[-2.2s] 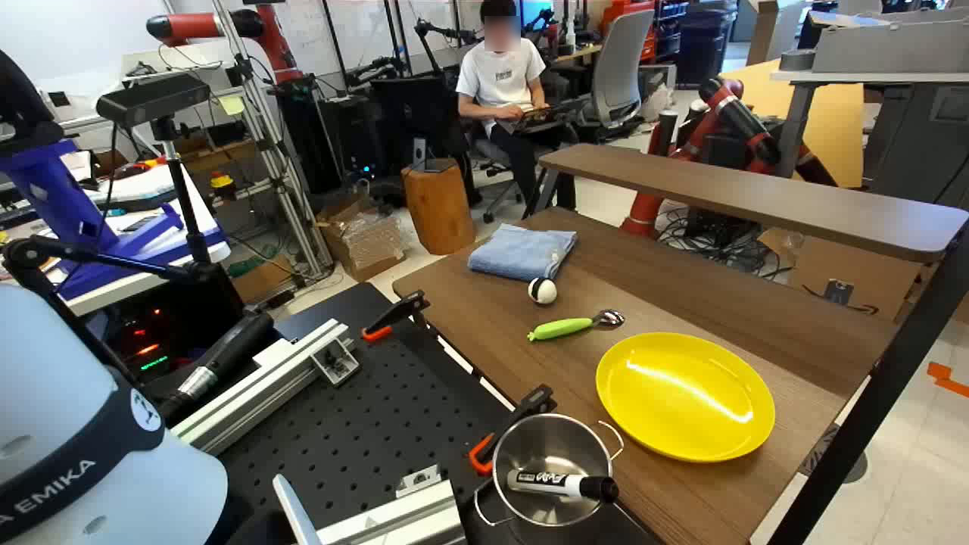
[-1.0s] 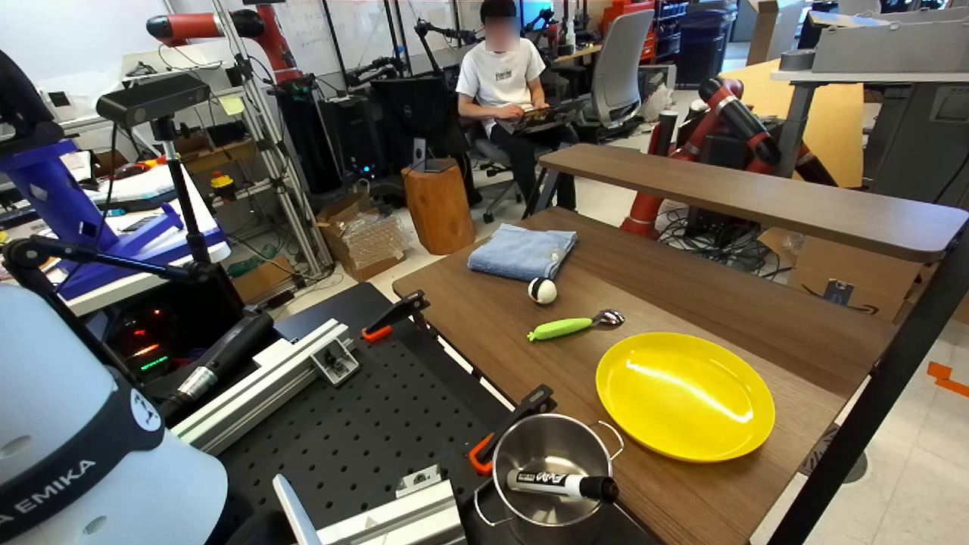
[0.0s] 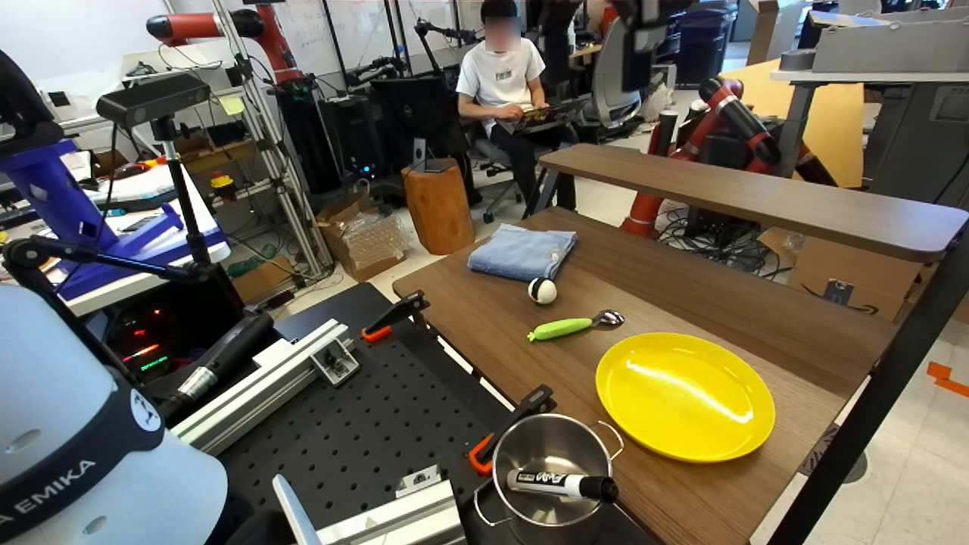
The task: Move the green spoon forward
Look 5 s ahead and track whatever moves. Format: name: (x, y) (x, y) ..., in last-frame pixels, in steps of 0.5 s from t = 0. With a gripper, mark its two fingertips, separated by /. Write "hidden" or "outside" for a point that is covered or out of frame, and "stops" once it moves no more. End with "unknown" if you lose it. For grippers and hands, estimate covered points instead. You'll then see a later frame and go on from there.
green-handled spoon: (575, 325) (575, 325) (575, 325) (575, 325) (575, 325) (575, 325) (575, 325) (574, 324) (577, 320) (601, 279) (630, 233)
gripper: (640, 87)/(565, 83) (590, 190)/(540, 172) (587, 258)/(545, 232) (586, 297)/(546, 269) (587, 331)/(549, 300) (585, 344)/(549, 313) (584, 344)/(552, 317) (579, 332)/(566, 322) (580, 327)/(572, 320) (598, 286)/(591, 278) (630, 243)/(626, 233)

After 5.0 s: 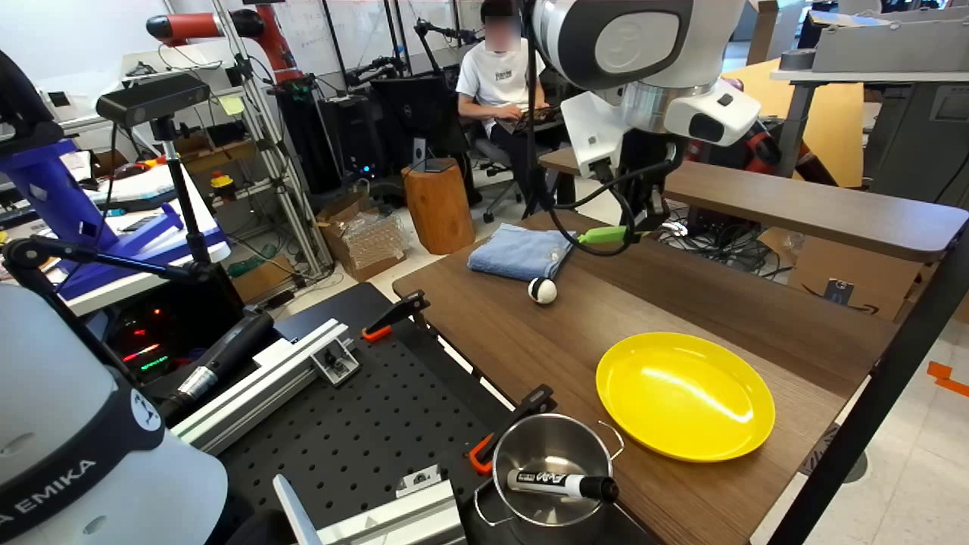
green-handled spoon: (630, 233) (644, 235) (668, 248) (692, 263) (704, 275) (683, 278) (675, 286) stops
gripper: (630, 243)/(626, 233) (642, 241)/(641, 231) (666, 261)/(669, 251) (696, 273)/(701, 264) (701, 280)/(706, 272) (675, 283)/(680, 276) (667, 292)/(671, 284) (661, 297)/(673, 274) (647, 300)/(660, 272) (648, 287)/(657, 256) (634, 272)/(639, 239)

